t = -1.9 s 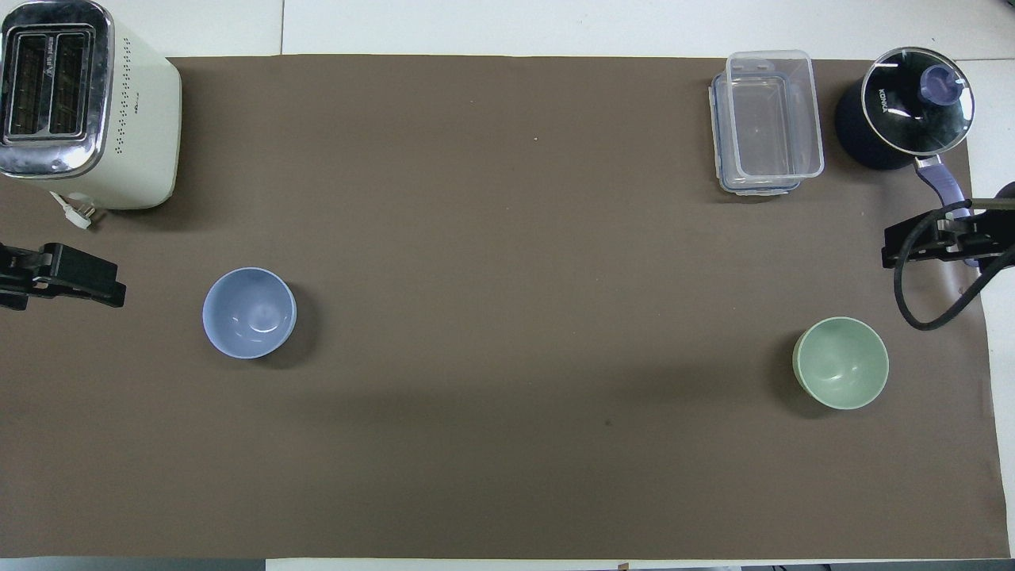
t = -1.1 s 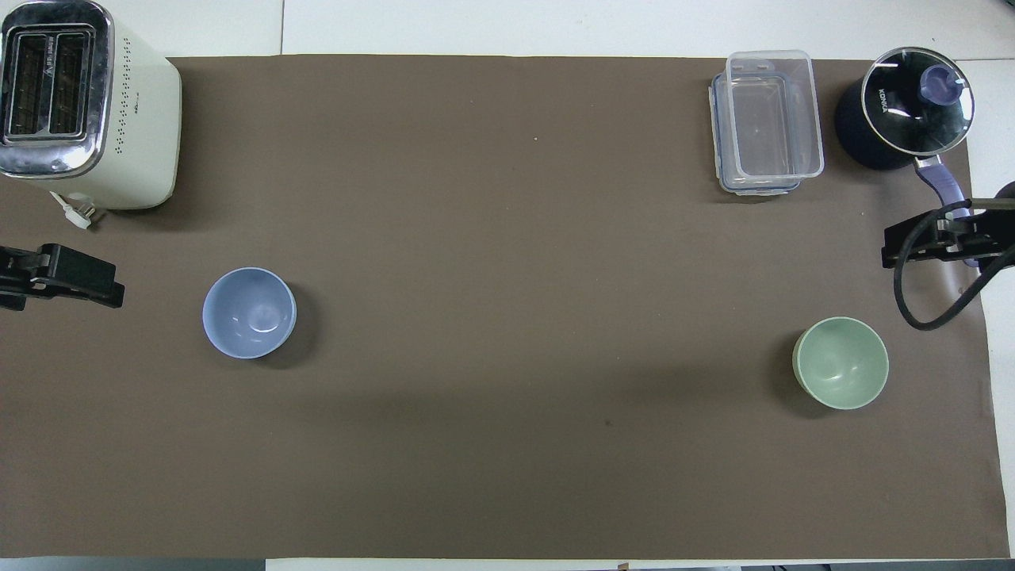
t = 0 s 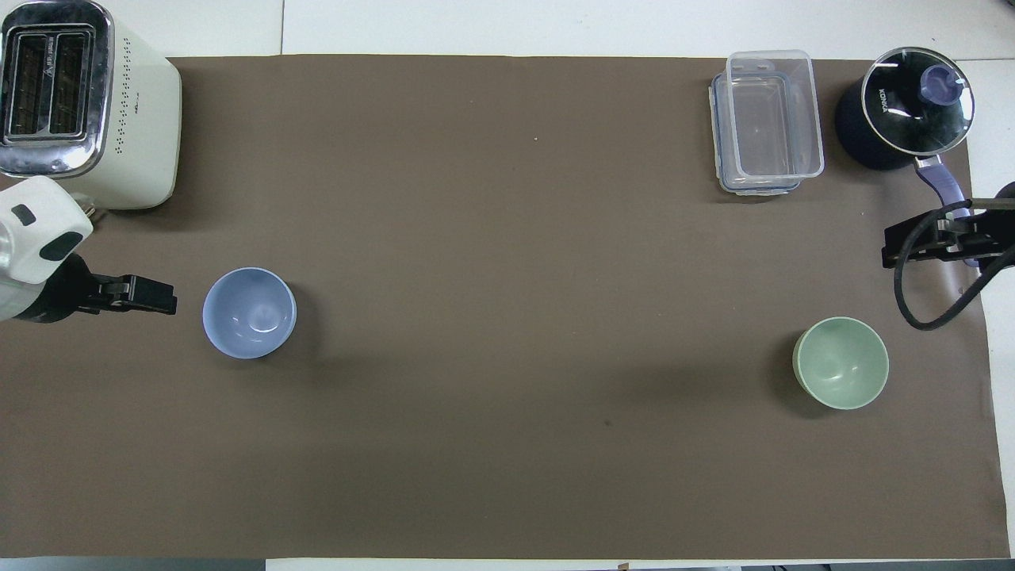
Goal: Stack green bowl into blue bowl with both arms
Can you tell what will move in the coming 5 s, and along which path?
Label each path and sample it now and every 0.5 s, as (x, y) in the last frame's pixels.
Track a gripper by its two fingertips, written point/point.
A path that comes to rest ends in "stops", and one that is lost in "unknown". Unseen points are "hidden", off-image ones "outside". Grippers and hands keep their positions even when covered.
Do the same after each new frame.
blue bowl: (249, 312) (249, 312) (249, 312) (252, 314) (260, 303) (374, 283) (479, 330) (514, 346) stops
green bowl: (841, 363) (841, 363) (841, 363) (841, 363) (841, 363) (841, 363) (841, 363) (853, 348) (850, 320) (756, 314) (634, 321)
robot's left gripper: (167, 303)/(95, 303) (211, 302)/(149, 299) (230, 305)/(180, 300) (225, 310)/(202, 307) (211, 304)/(209, 303) (318, 280)/(316, 280) (466, 338)/(463, 338) (472, 340)/(470, 340) (482, 340)/(462, 339) (436, 294)/(374, 298) (239, 252)/(172, 258)
robot's right gripper: (980, 262)/(890, 257) (980, 262)/(889, 257) (951, 288)/(870, 281) (933, 345)/(866, 344) (924, 361)/(863, 360) (919, 358)/(861, 357) (895, 362)/(864, 361) (883, 356)/(881, 356) (896, 308)/(893, 308) (805, 304)/(802, 304) (665, 319)/(662, 319)

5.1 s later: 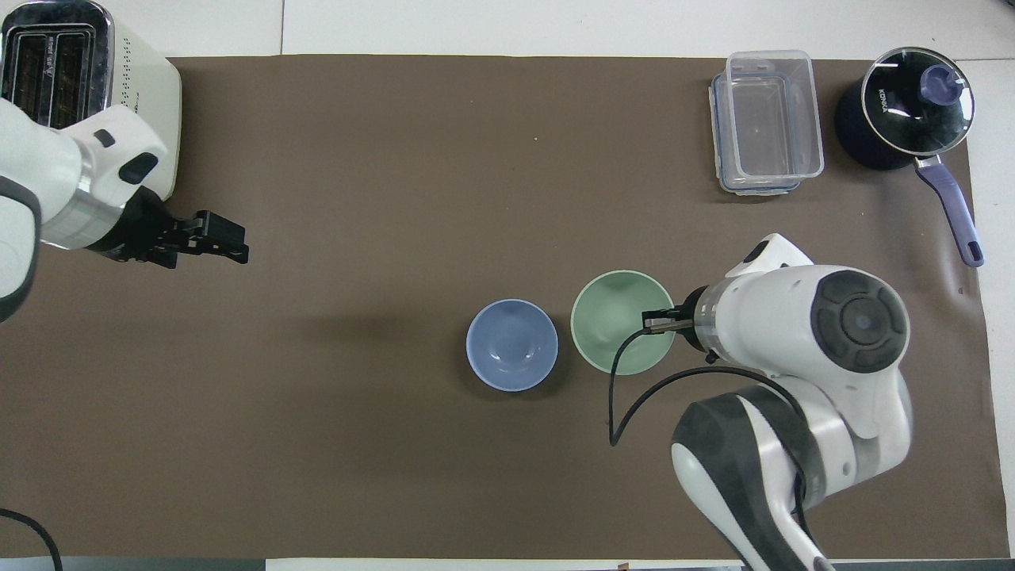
green bowl: (623, 322) (535, 323) (525, 324) (515, 332) (511, 339) stops
robot's left gripper: (221, 255)/(153, 260) (129, 292)/(45, 291) (103, 308)/(13, 306) (110, 292)/(22, 292) (112, 286)/(23, 288) (107, 288)/(17, 291) (107, 277)/(17, 282) stops
robot's right gripper: (652, 321)/(649, 321) (575, 328)/(572, 328) (568, 332)/(565, 331) (561, 337)/(559, 337) (556, 344)/(554, 343) (556, 348)/(554, 348) (581, 347)/(538, 343) (697, 305)/(630, 299) (837, 269)/(767, 258) (942, 240)/(860, 229) (983, 238)/(892, 231)

